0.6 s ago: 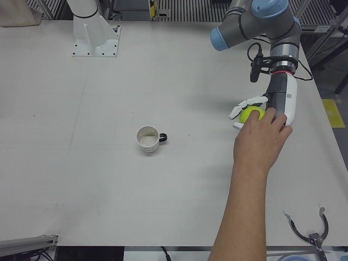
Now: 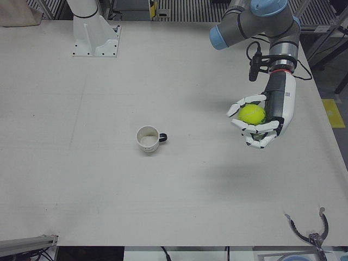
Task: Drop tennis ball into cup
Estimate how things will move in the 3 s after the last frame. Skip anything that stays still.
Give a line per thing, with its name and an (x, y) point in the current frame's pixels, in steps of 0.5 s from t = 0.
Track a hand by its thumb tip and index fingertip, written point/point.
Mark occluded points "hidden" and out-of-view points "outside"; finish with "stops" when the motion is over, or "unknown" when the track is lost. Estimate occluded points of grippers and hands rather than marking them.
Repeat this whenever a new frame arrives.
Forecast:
yellow tennis ball: (252, 116) (214, 113) (176, 109) (150, 108) (148, 112) (147, 117) (146, 120)
robot hand: (227, 116)/(231, 122) (192, 110)/(195, 116) (158, 105)/(158, 110) (134, 103)/(134, 108) (131, 107)/(130, 117) (130, 110)/(127, 135) (129, 111)/(126, 144)

